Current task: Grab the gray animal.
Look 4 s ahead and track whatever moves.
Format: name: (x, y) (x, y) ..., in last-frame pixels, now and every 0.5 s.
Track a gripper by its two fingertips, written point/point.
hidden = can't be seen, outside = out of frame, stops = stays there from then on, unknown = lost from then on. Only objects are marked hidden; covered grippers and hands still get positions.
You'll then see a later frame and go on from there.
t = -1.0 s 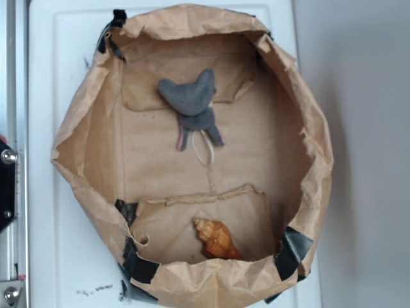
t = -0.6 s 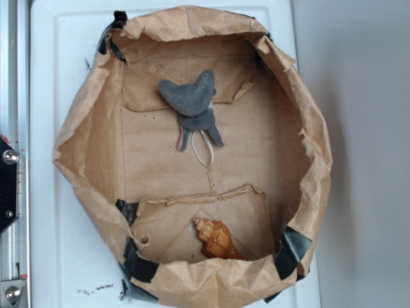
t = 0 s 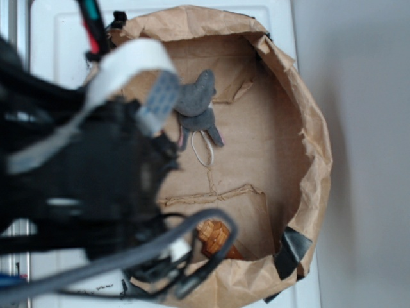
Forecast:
gray plush animal: (192, 105) (192, 105) hidden hidden (192, 105) (188, 100) (177, 96) (175, 103) (152, 116)
black robot gripper: (157, 164)/(144, 215) (213, 137)/(204, 188) (206, 101)/(198, 150) (204, 86)/(195, 134) (219, 80)/(209, 128) (191, 82)/(182, 125) (174, 87)/(167, 116) (168, 93)/(160, 120) (145, 107)/(131, 132)

